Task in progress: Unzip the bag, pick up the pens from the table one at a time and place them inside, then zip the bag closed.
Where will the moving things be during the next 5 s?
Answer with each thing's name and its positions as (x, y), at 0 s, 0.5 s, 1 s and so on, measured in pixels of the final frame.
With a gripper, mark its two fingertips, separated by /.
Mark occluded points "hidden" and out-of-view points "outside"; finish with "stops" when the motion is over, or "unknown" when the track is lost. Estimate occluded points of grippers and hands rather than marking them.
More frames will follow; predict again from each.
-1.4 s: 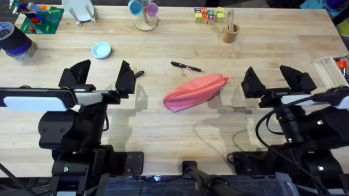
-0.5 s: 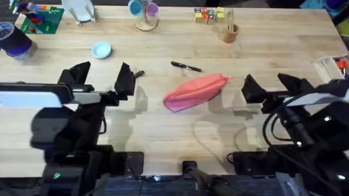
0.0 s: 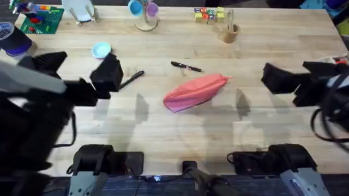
robot's left gripper: (66, 53)/(107, 54) (64, 34)/(108, 34) (77, 33)/(117, 33) (95, 39)/(131, 53) (128, 52)/(150, 86) (130, 50)/(151, 86) (135, 67)/(151, 100) (146, 75)/(157, 100) (162, 83)/(166, 106) (170, 86)/(173, 107) (174, 96)/(174, 96)
robot's right gripper: (270, 64)/(305, 62) (282, 51)/(321, 50) (284, 46)/(325, 45) stops

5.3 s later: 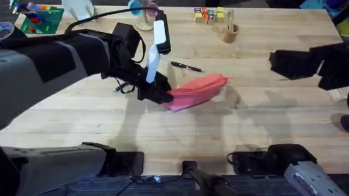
robot's right gripper: (274, 52)/(312, 47) (259, 55)/(291, 39) (258, 66)/(276, 33) (257, 65)/(272, 30) (251, 80)/(259, 52) (252, 82)/(260, 53) (253, 80)/(261, 50) (248, 80)/(253, 53) (234, 83)/(235, 59) (223, 88)/(222, 68) (222, 82)/(222, 76)

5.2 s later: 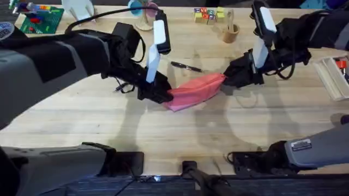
robot's left gripper: (174, 96)/(174, 96) (174, 95)/(174, 95) (174, 95)/(174, 95) (174, 95)/(174, 95) (174, 95)/(174, 95) (174, 96)/(174, 96) (174, 96)/(174, 96) (174, 96)/(174, 96) (173, 85)/(176, 107) (170, 82)/(175, 102) (155, 58)/(167, 87)
robot's right gripper: (222, 80)/(222, 79) (223, 76)/(223, 76) (226, 64)/(226, 64) (221, 65)/(221, 65) (198, 76)/(198, 76) (179, 83)/(179, 83) (172, 87)/(169, 80) (189, 81)/(182, 51) (196, 76)/(191, 44) (197, 72)/(194, 41) (198, 58)/(202, 26)

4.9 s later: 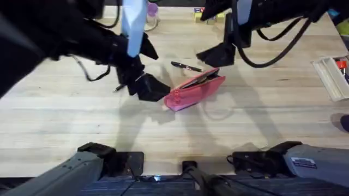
robot's left gripper: (159, 59)/(170, 86) (147, 53)/(163, 87) stops
robot's right gripper: (197, 53)/(201, 20) (195, 61)/(198, 28) (207, 77)/(202, 45) (210, 77)/(196, 46) (206, 66)/(206, 66) (202, 72)/(202, 72) (199, 79)/(199, 79) (194, 85)/(194, 85) (193, 88)/(191, 85) (199, 97)/(186, 78) (200, 92)/(187, 70)

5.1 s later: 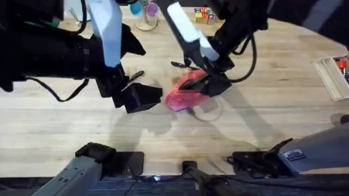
black pen: (130, 81) (130, 81) (130, 81) (130, 81) (130, 81) (130, 81) (130, 81) (129, 80) (127, 79) (126, 77) (137, 61)
robot's left gripper: (146, 54)/(161, 87) (139, 52)/(155, 85) (117, 46)/(137, 68) (115, 54)/(133, 73) (117, 60)/(134, 78) (123, 66)/(138, 81) (126, 68)/(139, 83) (127, 68)/(139, 82) (131, 72)/(134, 76) (133, 75)/(133, 75) (138, 53)/(138, 53)
robot's right gripper: (199, 91)/(186, 67) (199, 86)/(191, 56) (201, 82)/(197, 51) (201, 82)/(197, 51) (200, 82)/(198, 52) (199, 81)/(198, 51) (198, 77)/(198, 44) (199, 75)/(199, 43) (199, 75)/(199, 43) (198, 74)/(202, 42) (229, 45)/(249, 19)

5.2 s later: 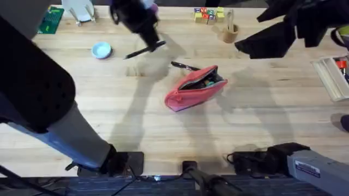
black pen: (145, 50) (189, 55) (215, 59) (209, 67) (200, 79) (198, 82) hidden hidden hidden hidden hidden
robot's left gripper: (153, 47)/(153, 47) (198, 50)/(198, 50) (223, 54)/(223, 54) (221, 56)/(221, 56) (215, 73)/(215, 73) (202, 85)/(202, 85) (193, 77)/(209, 90) (193, 76)/(210, 91) (197, 65)/(216, 80) (182, 43)/(195, 61) (178, 14)/(182, 37)
robot's right gripper: (237, 41)/(258, 17) (250, 35)/(275, 13) (251, 34)/(276, 13) (255, 33)/(282, 9) (261, 33)/(290, 6) stops

